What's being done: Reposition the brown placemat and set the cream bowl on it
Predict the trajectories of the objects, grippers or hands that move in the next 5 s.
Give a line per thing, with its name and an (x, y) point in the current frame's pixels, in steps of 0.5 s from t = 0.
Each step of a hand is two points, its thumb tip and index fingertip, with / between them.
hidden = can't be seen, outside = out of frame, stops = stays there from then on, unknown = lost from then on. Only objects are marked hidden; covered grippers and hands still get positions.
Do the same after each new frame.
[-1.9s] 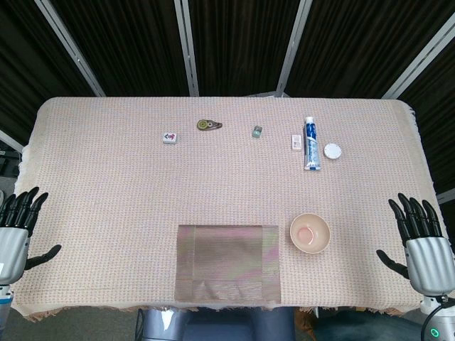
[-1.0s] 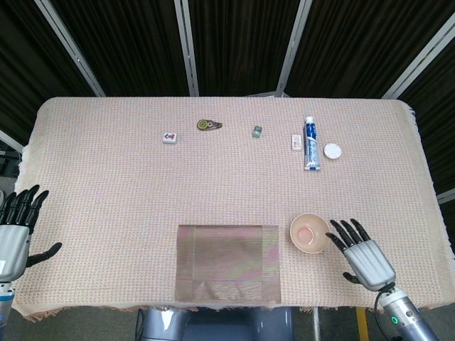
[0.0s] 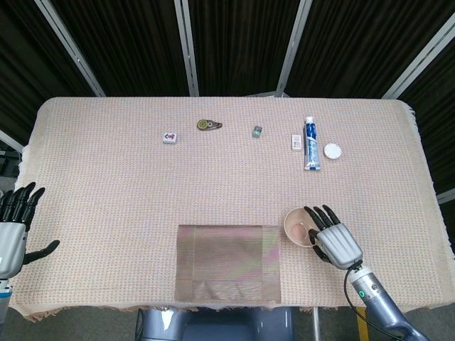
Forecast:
cream bowl: (304, 227) (331, 181) (372, 156) (362, 166) (360, 172) (359, 176) stops
left robot hand: (58, 242)/(44, 189) (58, 242)/(43, 188) (58, 239)/(42, 187) (58, 240)/(43, 188) (70, 246)/(60, 193) (109, 266)/(120, 222) (156, 285)/(168, 280) (160, 299)/(173, 292) (169, 299)/(182, 291) (175, 298)/(188, 291) (177, 297)/(190, 291)
right robot hand: (314, 247)/(312, 241) (338, 204)/(338, 198) (372, 176)/(373, 170) (363, 185)/(364, 179) (369, 204)/(376, 170) (374, 232)/(387, 180) (376, 237)/(389, 186) (375, 237)/(388, 186) (375, 236)/(390, 185) (377, 235)/(392, 184) (378, 235)/(394, 183)

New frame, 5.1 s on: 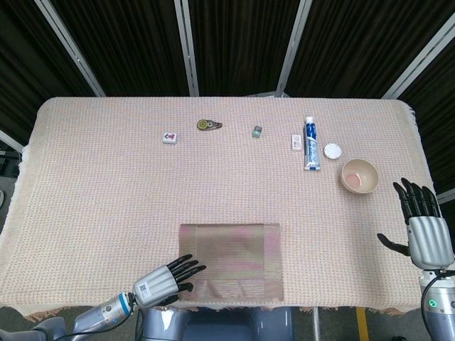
brown placemat: (230, 263) (231, 262) (232, 261) (232, 261) (232, 260) (233, 260) (232, 259) (228, 233) (222, 205) (224, 197) (225, 195)
left robot hand: (178, 297)/(191, 291) (181, 294)/(193, 288) (183, 293)/(194, 288) (185, 291)/(194, 288) (189, 287)/(194, 285) (193, 280)/(196, 279) (205, 236)/(209, 234) (160, 192)/(163, 189) (125, 187)/(125, 172) (108, 196)/(101, 152) (88, 215)/(77, 165)
right robot hand: (378, 234)/(394, 183) (378, 234)/(394, 183) (378, 234)/(395, 183) (379, 234)/(396, 183) (380, 234)/(397, 182) (380, 234)/(397, 182) (377, 234)/(393, 183) (377, 234)/(393, 183) (374, 235)/(388, 184) (368, 239)/(377, 188) (334, 245)/(324, 200)

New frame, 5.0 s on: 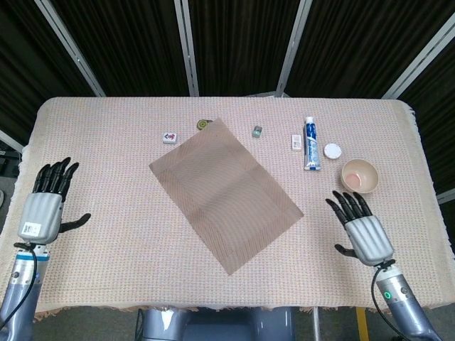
brown placemat: (225, 195) (225, 195) (225, 195) (224, 195) (223, 194) (222, 193) (222, 192) (221, 192) (221, 193) (226, 203) (247, 215)
left robot hand: (90, 215)/(78, 164) (71, 222)/(55, 170) (68, 222)/(52, 171) (69, 222)/(55, 171) (69, 222)/(54, 171) (71, 223)/(56, 172) (72, 225)/(58, 173) (73, 225)/(60, 173) (74, 226)/(61, 174) (77, 229)/(64, 177) (78, 232)/(66, 179)
right robot hand: (336, 246)/(326, 200) (311, 232)/(296, 202) (301, 226)/(284, 202) (296, 224)/(278, 201) (292, 220)/(276, 197) (289, 215)/(277, 195) (288, 212)/(278, 196) (287, 211)/(280, 200) (286, 211)/(281, 203) (293, 228)/(288, 221) (316, 239)/(310, 231)

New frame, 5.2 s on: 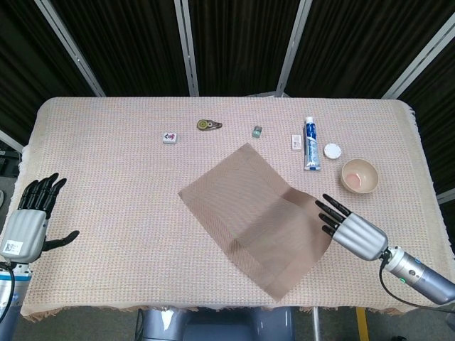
brown placemat: (261, 220) (261, 212) (260, 213) (259, 214) (259, 214) (259, 214) (259, 214) (259, 214) (258, 216) (253, 222) (244, 230)
left robot hand: (78, 232)/(66, 179) (77, 232)/(64, 179) (86, 233)/(83, 182) (119, 223)/(124, 187) (156, 210)/(170, 191) (172, 212)/(185, 193) (179, 209)/(191, 194) (182, 210)/(194, 198) (182, 214)/(190, 205) (176, 231)/(183, 223) (166, 253)/(174, 246)
right robot hand: (331, 237)/(323, 229) (329, 206)/(308, 187) (357, 200)/(340, 164) (367, 215)/(365, 169) (371, 232)/(385, 181) (372, 230)/(386, 180) (374, 230)/(388, 180) (373, 231)/(388, 180) (372, 231)/(387, 180) (369, 233)/(384, 182) (367, 235)/(380, 184)

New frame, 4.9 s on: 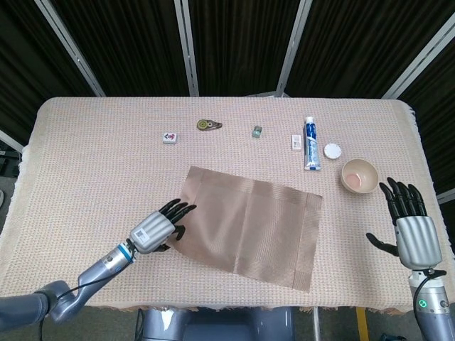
cream bowl: (359, 176) (359, 176) (359, 176) (359, 176) (359, 176) (359, 176) (359, 176) (358, 174) (350, 171) (307, 190) (247, 223)
brown placemat: (249, 227) (227, 243) (221, 246) stops
left robot hand: (169, 247)/(178, 239) (151, 281)/(161, 274) (145, 287)/(155, 280) (141, 286)/(171, 252) (116, 247)/(127, 199) (84, 223)/(76, 172) (77, 219)/(66, 167) (78, 219)/(67, 167) (80, 220)/(69, 168) (83, 223)/(72, 171) (78, 222)/(66, 170)
right robot hand: (367, 234)/(380, 183) (367, 235)/(380, 185) (367, 234)/(380, 184) (368, 234)/(382, 184) (369, 232)/(381, 181) (364, 218)/(365, 178) (363, 207)/(363, 179) (359, 196)/(359, 186) (351, 191)/(352, 186) (316, 211)/(313, 205) (254, 231)/(250, 226)

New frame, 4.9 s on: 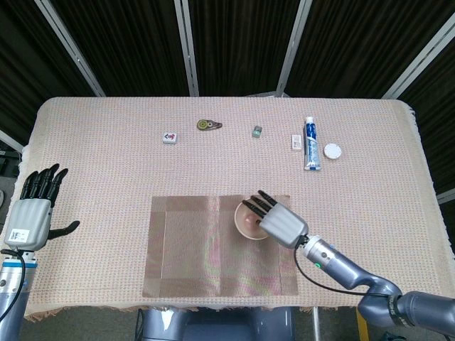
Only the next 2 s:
cream bowl: (255, 220) (215, 237) stops
left robot hand: (79, 222)/(68, 170) (75, 222)/(62, 168) (80, 224)/(68, 170) (76, 230)/(66, 178) (69, 237)/(58, 186)
right robot hand: (262, 227)/(257, 222) (223, 244)/(218, 239) (225, 249)/(202, 232) (299, 230)/(274, 194) (360, 233)/(353, 188)

